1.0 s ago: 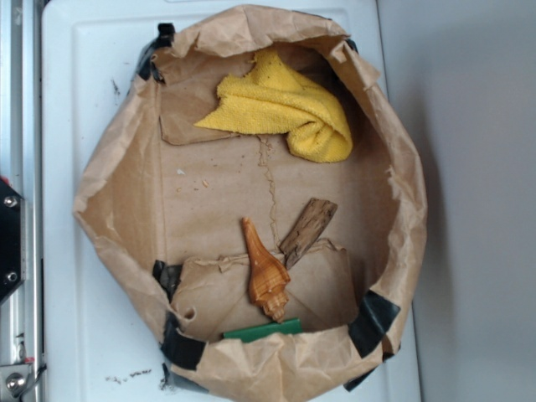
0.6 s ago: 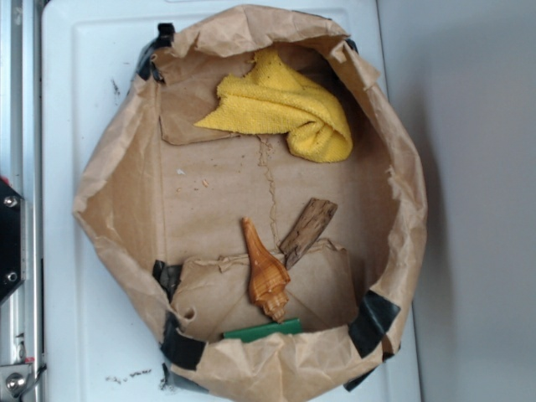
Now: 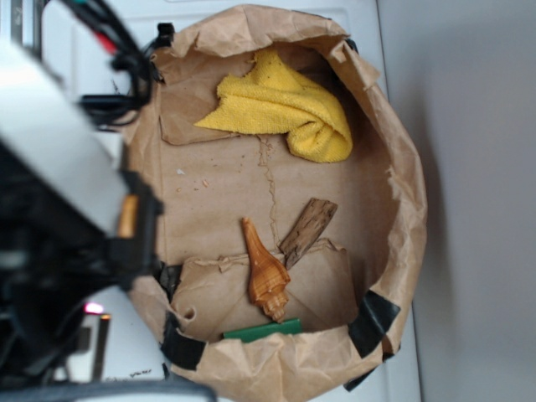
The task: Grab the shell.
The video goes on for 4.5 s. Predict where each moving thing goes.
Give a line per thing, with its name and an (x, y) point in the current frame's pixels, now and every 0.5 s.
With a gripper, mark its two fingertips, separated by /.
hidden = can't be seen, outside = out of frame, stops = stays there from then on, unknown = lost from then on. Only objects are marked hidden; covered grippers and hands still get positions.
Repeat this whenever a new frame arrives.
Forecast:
orange spiral shell: (267, 276) (267, 276) hidden hidden hidden (267, 276) hidden hidden (272, 260) (246, 195)
robot's right gripper: (98, 193)/(93, 324) (238, 186)/(194, 288) (306, 203)/(260, 287) (305, 207)/(264, 294) (307, 211)/(269, 292) (294, 238)/(254, 309) (303, 275)/(255, 335) (318, 288)/(267, 336) (304, 280)/(270, 316) (289, 207)/(265, 257)

